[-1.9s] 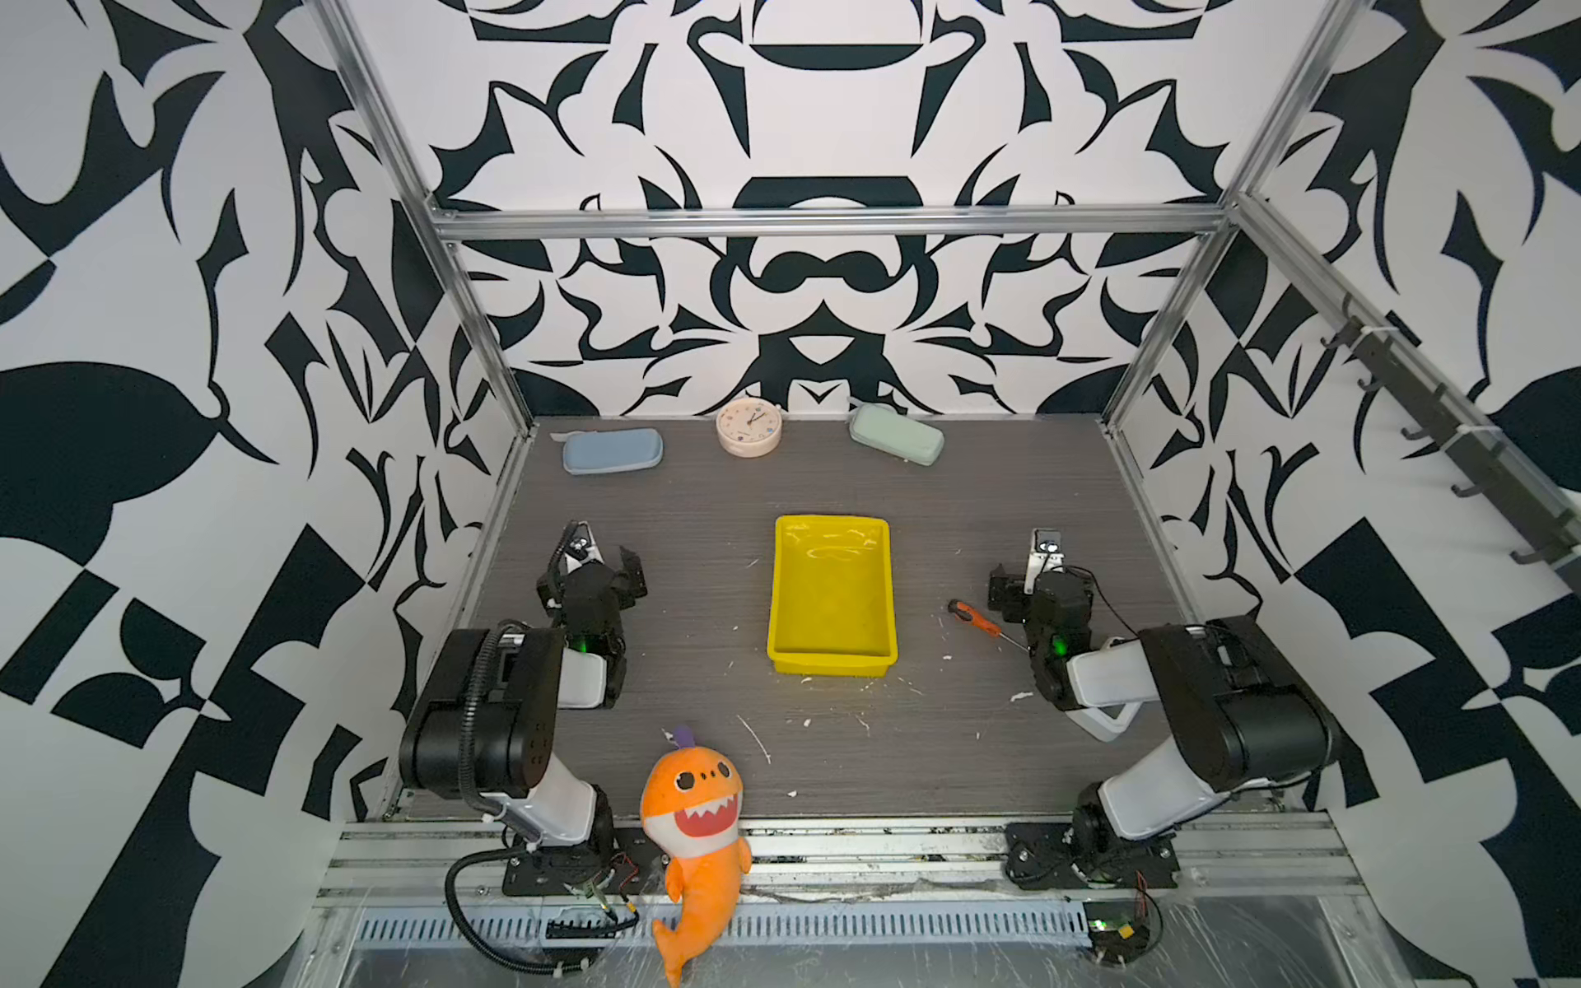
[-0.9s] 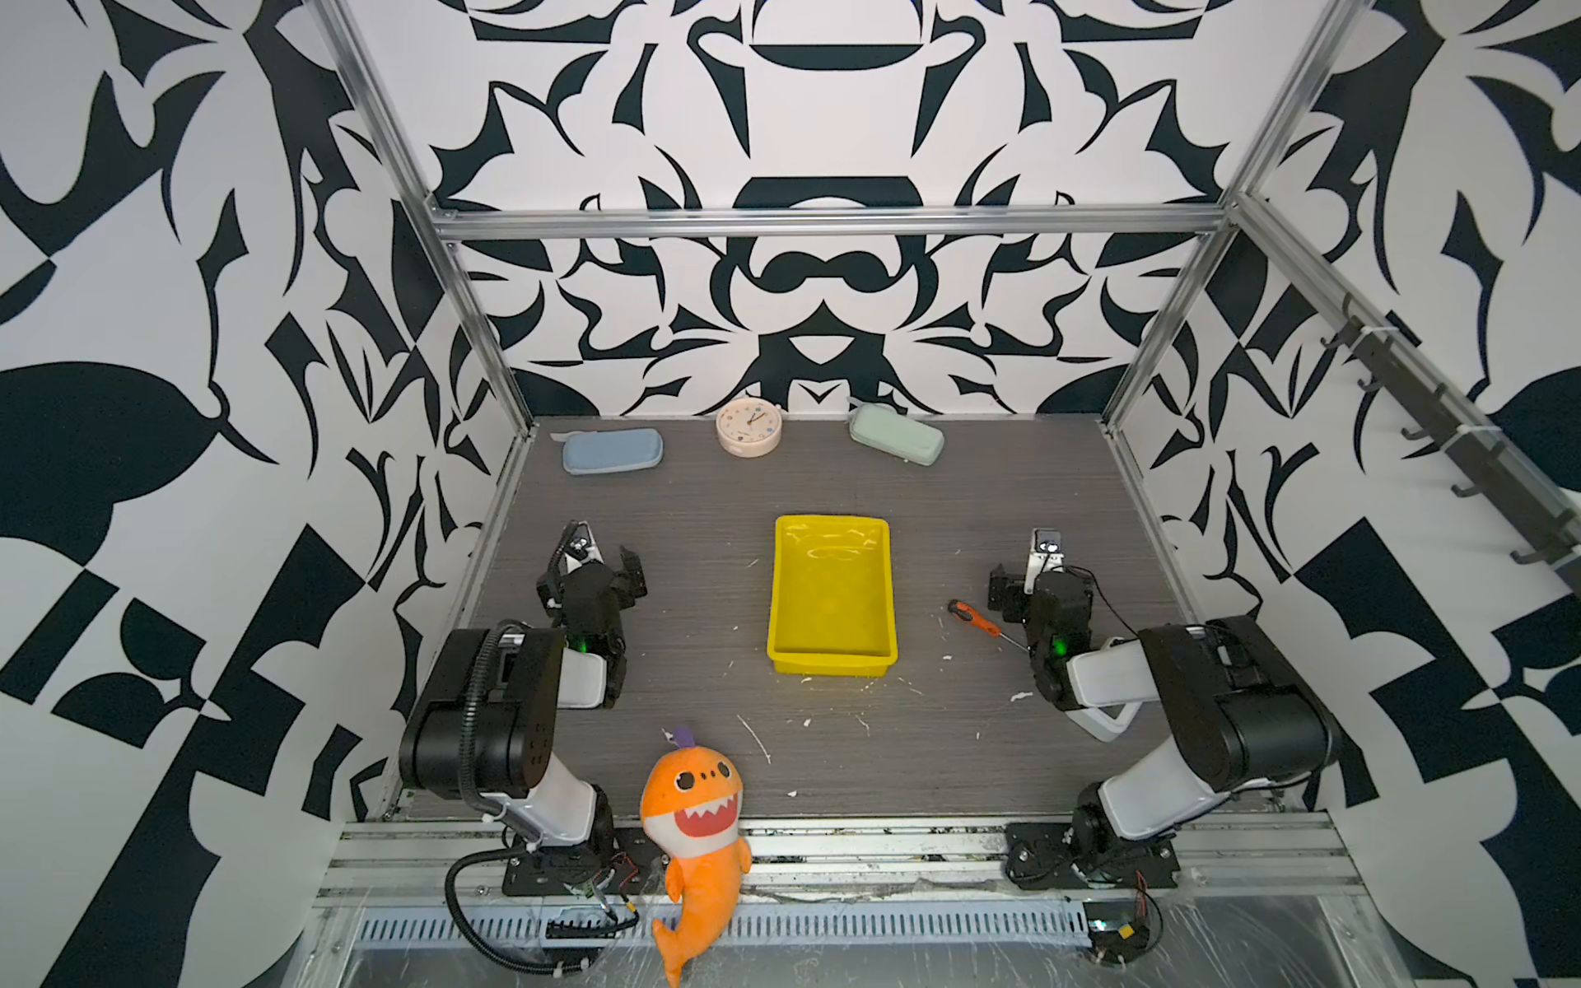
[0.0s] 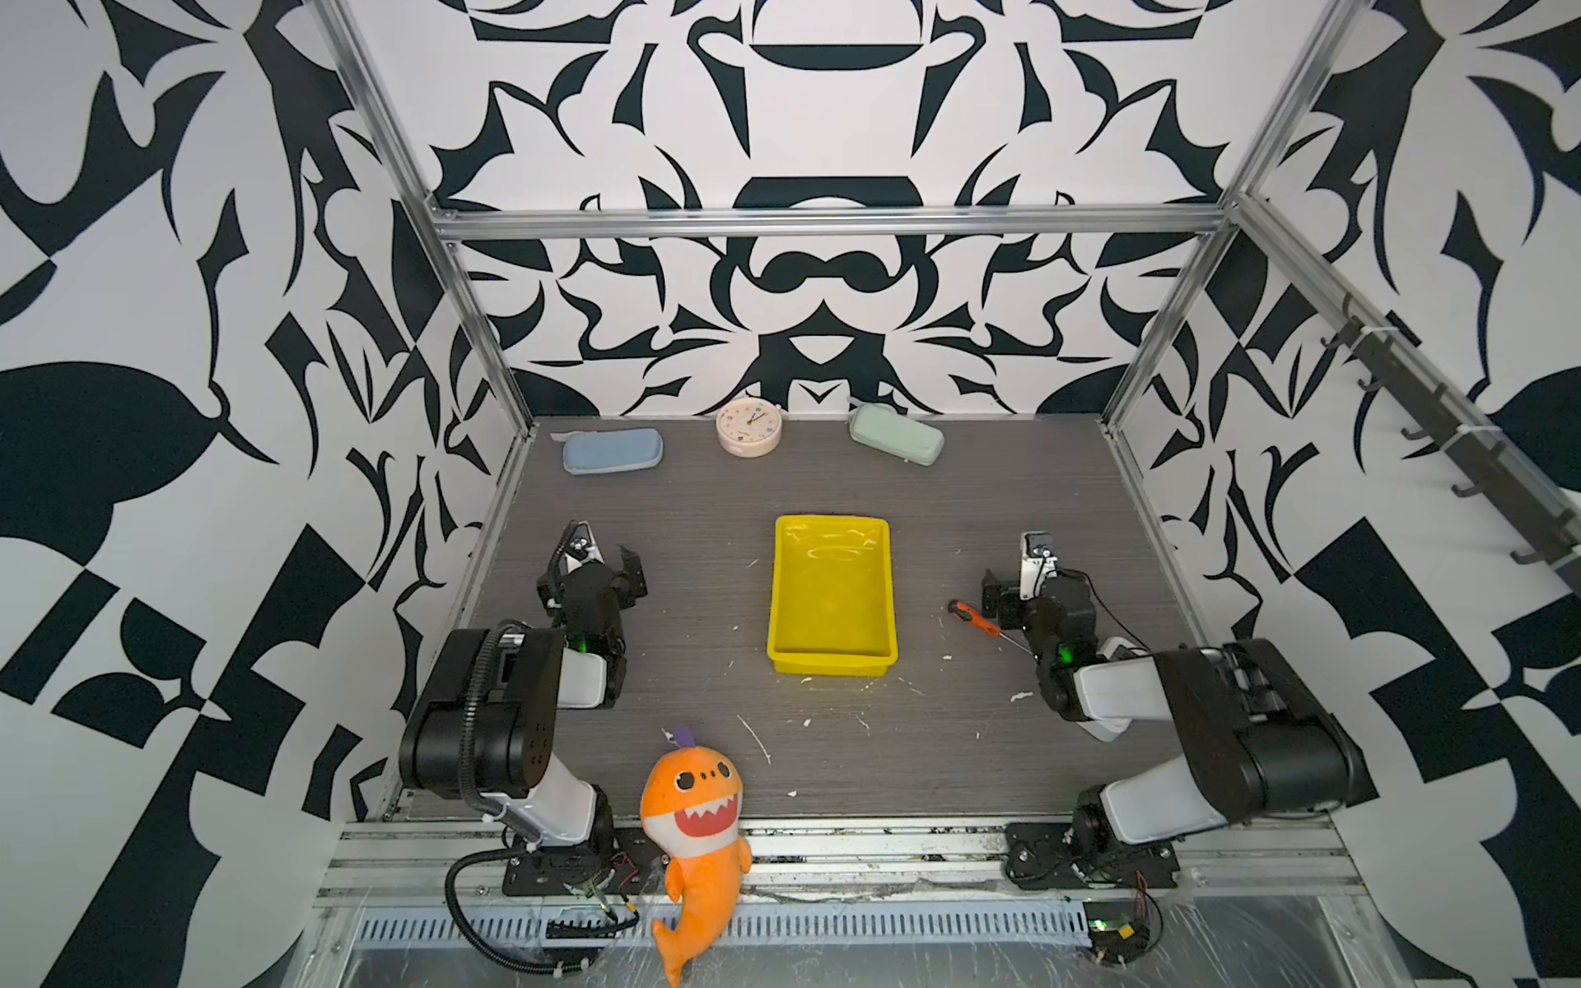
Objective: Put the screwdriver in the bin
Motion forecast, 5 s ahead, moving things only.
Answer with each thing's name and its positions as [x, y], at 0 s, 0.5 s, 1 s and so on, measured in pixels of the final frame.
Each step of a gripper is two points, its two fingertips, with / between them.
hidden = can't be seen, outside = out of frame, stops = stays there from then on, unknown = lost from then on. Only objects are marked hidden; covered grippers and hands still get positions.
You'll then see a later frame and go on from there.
left gripper: [571, 546]/[627, 551] [571, 546]/[627, 551] [567, 530]/[630, 534] [571, 525]/[624, 527] [604, 618]/[633, 626] [618, 611]/[645, 620] [620, 611]/[647, 621] [618, 605]/[645, 615] [608, 617]/[635, 627] [608, 617]/[635, 627] [653, 545]/[677, 546]
right gripper: [988, 573]/[1037, 571] [971, 578]/[997, 556] [965, 580]/[985, 552] [962, 592]/[984, 563] [939, 598]/[960, 576] [942, 609]/[965, 594] [952, 641]/[963, 607] [946, 637]/[958, 605] [949, 637]/[968, 613] stops

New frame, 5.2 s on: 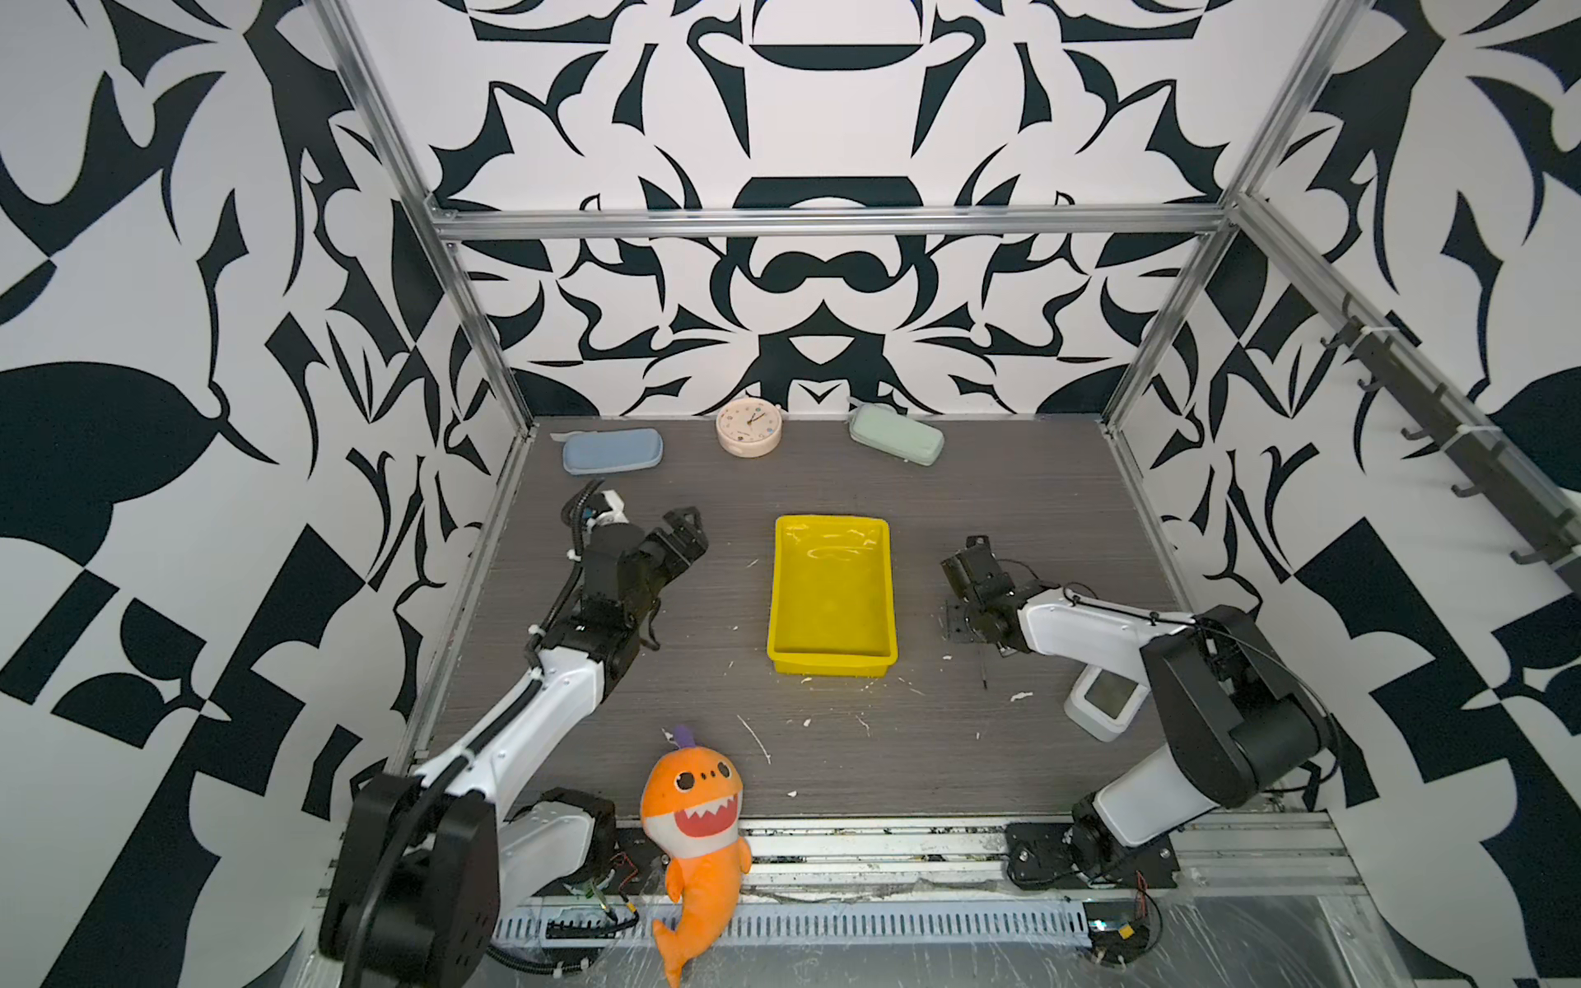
orange-handled screwdriver: [978, 632] [978, 632] [966, 602] [896, 582] [828, 594] [839, 607] stops
left gripper: [672, 516]/[694, 514] [682, 531]/[701, 529] [691, 522]/[712, 522] [694, 520]/[716, 520] [694, 521]/[716, 521] [694, 521]/[716, 522] [689, 520]/[711, 524] [684, 520]/[707, 525] [658, 517]/[683, 521] [623, 536]/[659, 540] [598, 553]/[647, 558]
right gripper: [954, 627]/[968, 615] [958, 627]/[973, 617] [953, 594]/[970, 588] [886, 576]/[903, 571] [815, 577]/[835, 574] [842, 562]/[872, 555] [956, 564]/[993, 556] [1014, 579]/[1057, 575] [1009, 569]/[1058, 567] [996, 568]/[1047, 566] [996, 568]/[1047, 566]

